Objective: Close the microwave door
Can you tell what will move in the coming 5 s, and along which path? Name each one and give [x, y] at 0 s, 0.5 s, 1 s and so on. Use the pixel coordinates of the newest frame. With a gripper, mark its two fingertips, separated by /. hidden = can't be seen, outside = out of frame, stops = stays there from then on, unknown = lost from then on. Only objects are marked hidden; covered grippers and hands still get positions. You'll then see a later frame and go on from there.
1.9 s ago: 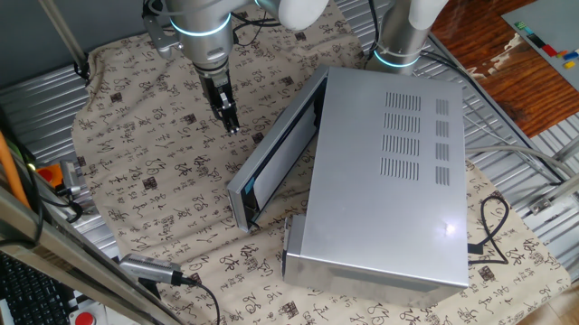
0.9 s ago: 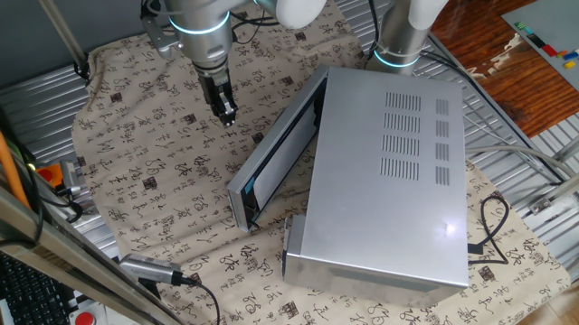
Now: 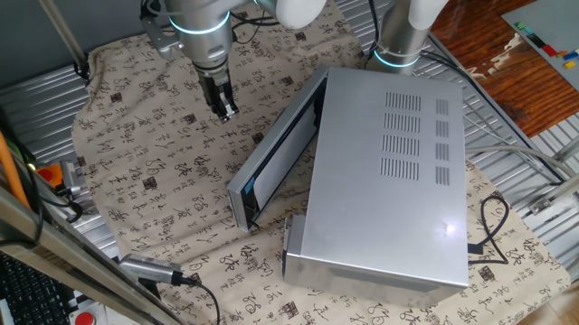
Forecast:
gripper: [224, 120]/[224, 120] [227, 119]/[227, 119] [230, 114]/[230, 114] [231, 112]/[231, 112] [231, 112]/[231, 112] [226, 114]/[226, 114] [212, 127]/[212, 127] [214, 125]/[214, 125] [214, 135]/[214, 135] [220, 146]/[220, 146] [235, 155]/[235, 155]

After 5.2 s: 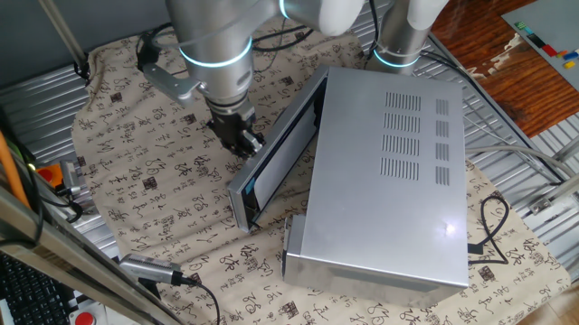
silver microwave door: [279, 151] [279, 151] [279, 151] [287, 154] [292, 156] [298, 157] [302, 158] [305, 158] stops
gripper: [240, 158]/[240, 158] [242, 159]/[242, 159] [243, 160]/[243, 160] [256, 171]/[256, 171] [273, 175]/[273, 175] [272, 176]/[272, 176] [280, 184]/[280, 184] [290, 191]/[290, 191] [288, 186]/[288, 186] [272, 172]/[272, 172] [272, 173]/[272, 173]

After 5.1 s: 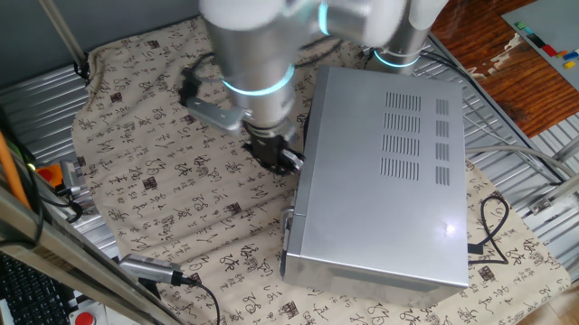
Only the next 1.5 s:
gripper: [275, 174]/[275, 174] [262, 163]/[262, 163] [235, 146]/[235, 146] [235, 145]/[235, 145]

